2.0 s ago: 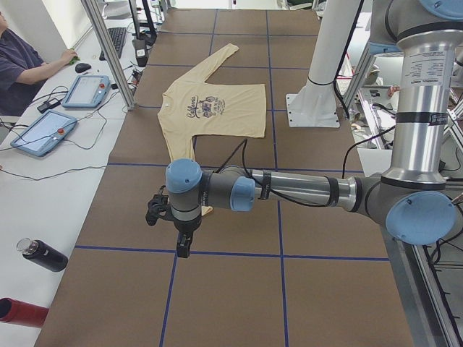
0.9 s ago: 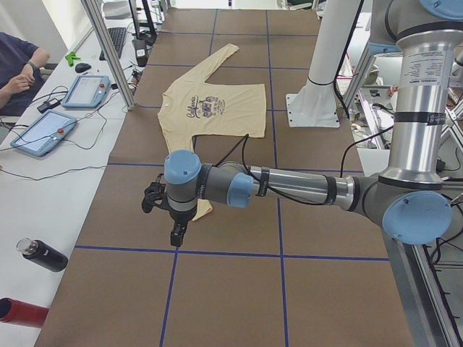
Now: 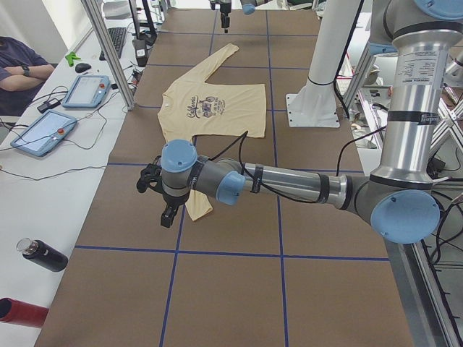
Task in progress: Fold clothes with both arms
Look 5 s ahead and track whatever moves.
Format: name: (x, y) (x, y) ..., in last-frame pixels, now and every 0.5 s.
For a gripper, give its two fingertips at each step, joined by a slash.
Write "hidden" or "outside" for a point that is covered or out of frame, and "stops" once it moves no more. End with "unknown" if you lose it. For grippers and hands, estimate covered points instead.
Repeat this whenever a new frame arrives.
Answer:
robot's right gripper: (227, 33)/(224, 28) (229, 44)/(226, 38) (233, 46)/(230, 40) (235, 47)/(232, 42) (234, 48)/(232, 44) (233, 47)/(233, 46) (232, 43)/(232, 43) (227, 44)/(227, 44) (215, 46)/(215, 46) (195, 50)/(195, 50) (182, 75)/(182, 75)

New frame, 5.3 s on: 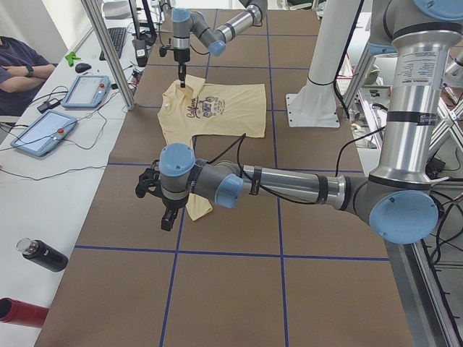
robot's left gripper: (169, 226)/(179, 202) (170, 228)/(179, 204) (169, 231)/(178, 207) (168, 231)/(178, 207) (166, 226)/(175, 202) (170, 214)/(176, 192) (179, 210)/(182, 190) (186, 218)/(187, 200) (190, 224)/(192, 206) (193, 222)/(195, 205) (195, 220)/(197, 205)
robot's right gripper: (184, 88)/(184, 88) (186, 100)/(186, 100) (186, 105)/(187, 104) (181, 105)/(182, 100) (181, 102)/(184, 95) (191, 89)/(194, 80) (203, 59)/(203, 50) (208, 46)/(207, 38) stops

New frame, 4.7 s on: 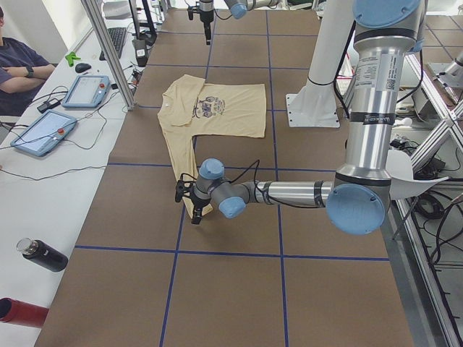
yellow long-sleeve shirt: (205, 119) (205, 119) (205, 119) (205, 119) (205, 119) (205, 119) (206, 118) (206, 117) (207, 115) (208, 111) (209, 109)
robot's left gripper: (194, 222)/(195, 205) (195, 220)/(197, 206) (197, 220)/(198, 209) (199, 221)/(200, 210) (199, 220)/(201, 209) (199, 214)/(200, 212) (201, 207)/(201, 206) (204, 181)/(204, 180) (197, 139)/(197, 138) (192, 80)/(192, 80) (196, 55)/(196, 54)
robot's right gripper: (209, 45)/(208, 37) (209, 45)/(208, 37) (209, 45)/(208, 37) (209, 45)/(208, 37) (209, 46)/(208, 37) (209, 45)/(208, 37) (209, 45)/(208, 37) (211, 42)/(211, 34) (218, 37)/(218, 30) (224, 32)/(224, 25) (225, 30)/(226, 22)

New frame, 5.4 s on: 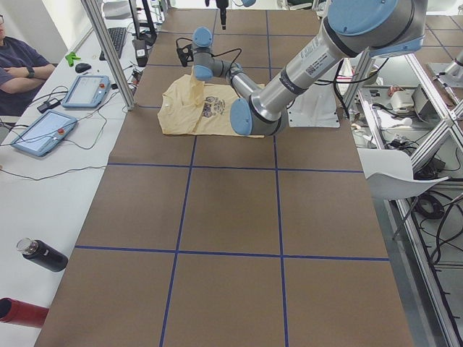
robot's left gripper: (197, 64)/(197, 64) (207, 69)/(207, 69) (215, 75)/(211, 61) (210, 85)/(206, 69) (212, 95)/(209, 79) (212, 112)/(210, 96) (212, 117)/(210, 100) stops
robot's right gripper: (225, 30)/(226, 22) (225, 31)/(225, 23) (225, 32)/(225, 25) (226, 33)/(227, 27) (229, 44)/(231, 39) (243, 63)/(245, 56) (258, 81)/(259, 73) (262, 87)/(262, 79) stops

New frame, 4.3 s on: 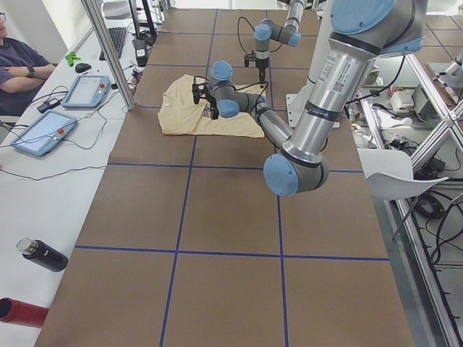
robot's left gripper: (212, 118)/(210, 101) (212, 118)/(210, 101) (213, 119)/(211, 102) (213, 119)/(211, 102) (217, 120)/(215, 104) (238, 125)/(235, 112) (251, 133)/(247, 121) (255, 137)/(252, 127) (261, 137)/(258, 128) (262, 137)/(259, 128) (263, 137)/(262, 132)

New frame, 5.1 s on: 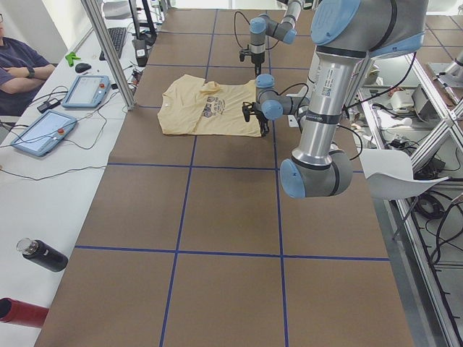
yellow long-sleeve shirt: (210, 108) (210, 107) (210, 106) (214, 106) (220, 105) (223, 104) (214, 105) (205, 105) stops
robot's left gripper: (264, 136)/(262, 133) (265, 136)/(264, 134) (265, 131)/(265, 131) (270, 126)/(270, 125) (284, 115)/(284, 115) (271, 109)/(271, 109) (228, 106)/(228, 106) (197, 110)/(197, 110) (186, 122)/(186, 122) (181, 124)/(181, 124) (186, 127)/(186, 126)
robot's right gripper: (259, 83)/(259, 83) (259, 83)/(259, 83) (258, 82)/(258, 82) (262, 76)/(262, 76) (274, 69)/(274, 69) (254, 64)/(254, 63) (225, 59)/(225, 59) (205, 60)/(205, 60) (190, 69)/(190, 69) (190, 76)/(191, 76) (192, 79)/(192, 78)

